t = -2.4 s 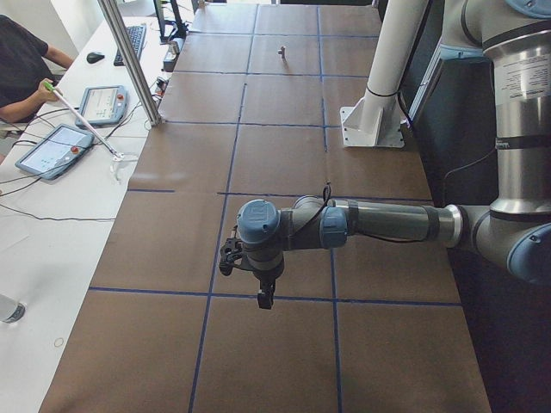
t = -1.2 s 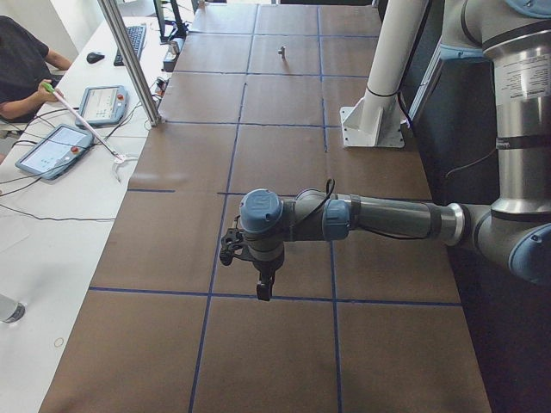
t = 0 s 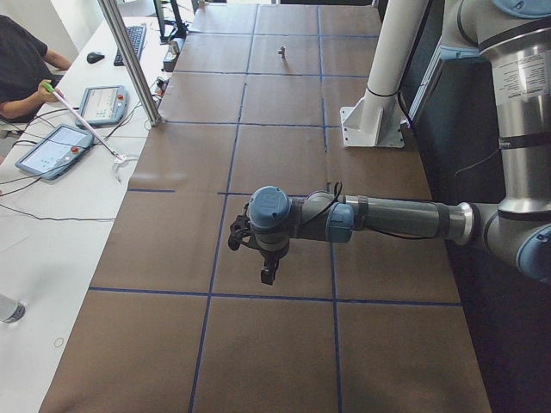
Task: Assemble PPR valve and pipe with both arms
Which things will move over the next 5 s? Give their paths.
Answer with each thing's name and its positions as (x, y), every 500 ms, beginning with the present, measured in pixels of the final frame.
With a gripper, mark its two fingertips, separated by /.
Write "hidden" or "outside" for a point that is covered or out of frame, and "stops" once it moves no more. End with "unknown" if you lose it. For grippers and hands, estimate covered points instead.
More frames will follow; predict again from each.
white PPR pipe fitting: hidden hidden (269, 225) (269, 225) (269, 225) (269, 222) (268, 217) (269, 175) (270, 139) (270, 125) (271, 111)
robot's left gripper: (272, 278)/(280, 249) (269, 247)/(273, 220) (271, 231)/(272, 207) (273, 228)/(273, 206) (272, 229)/(272, 208) (272, 227)/(272, 216) (270, 219)/(271, 210) (265, 182)/(267, 174) (275, 135)/(275, 128) (276, 117)/(276, 111) (274, 111)/(274, 106)

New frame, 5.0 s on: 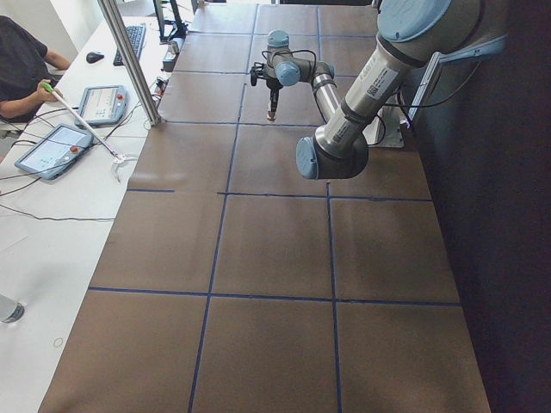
robot's left gripper: (274, 112)/(274, 106) (278, 114)/(278, 109) (279, 115)/(279, 110) (279, 115)/(280, 110) (279, 115)/(280, 103) (280, 109)/(281, 95) (281, 111)/(282, 96) (282, 116)/(282, 101) stops
robot's right gripper: (286, 4)/outside (286, 4)/outside (286, 4)/outside (286, 4)/outside (286, 5)/outside (285, 9)/(282, 4) (280, 25)/(279, 20) (281, 41)/(280, 35) (281, 50)/(279, 43) (283, 53)/(281, 46) (283, 53)/(283, 49)

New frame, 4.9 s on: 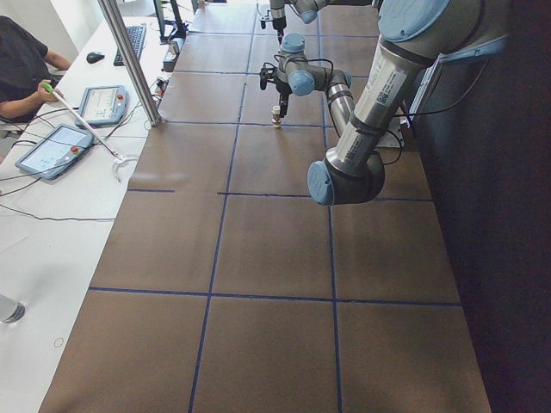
small metal valve: hidden hidden hidden hidden (272, 77) (271, 90) (273, 94) (274, 98) (275, 101) stops
robot's left gripper: (282, 117)/(282, 103) (282, 119)/(282, 104) (282, 119)/(282, 104) (285, 122)/(285, 107) (287, 127)/(287, 111) stops
robot's right gripper: (283, 53)/(282, 47) (284, 53)/(283, 50) (282, 52)/(282, 50) (274, 56)/(275, 54) (269, 81)/(271, 78) (269, 94)/(272, 92) (273, 99)/(276, 96) stops

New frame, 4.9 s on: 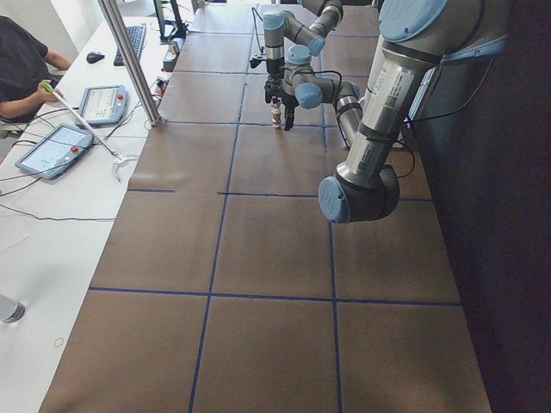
robot's left gripper: (287, 131)/(287, 115) (287, 130)/(287, 115) (286, 129)/(286, 113) (280, 131)/(280, 114) (263, 151)/(267, 133) (246, 190)/(255, 170) (243, 237)/(254, 212) (255, 275)/(267, 247) (266, 289)/(275, 259) (272, 295)/(280, 264) (272, 296)/(280, 265)
robot's right gripper: (275, 103)/(279, 98) (275, 103)/(280, 97) (275, 87)/(281, 81) (272, 52)/(278, 47) (269, 25)/(271, 19) (270, 2)/outside outside outside outside outside (284, 1)/outside

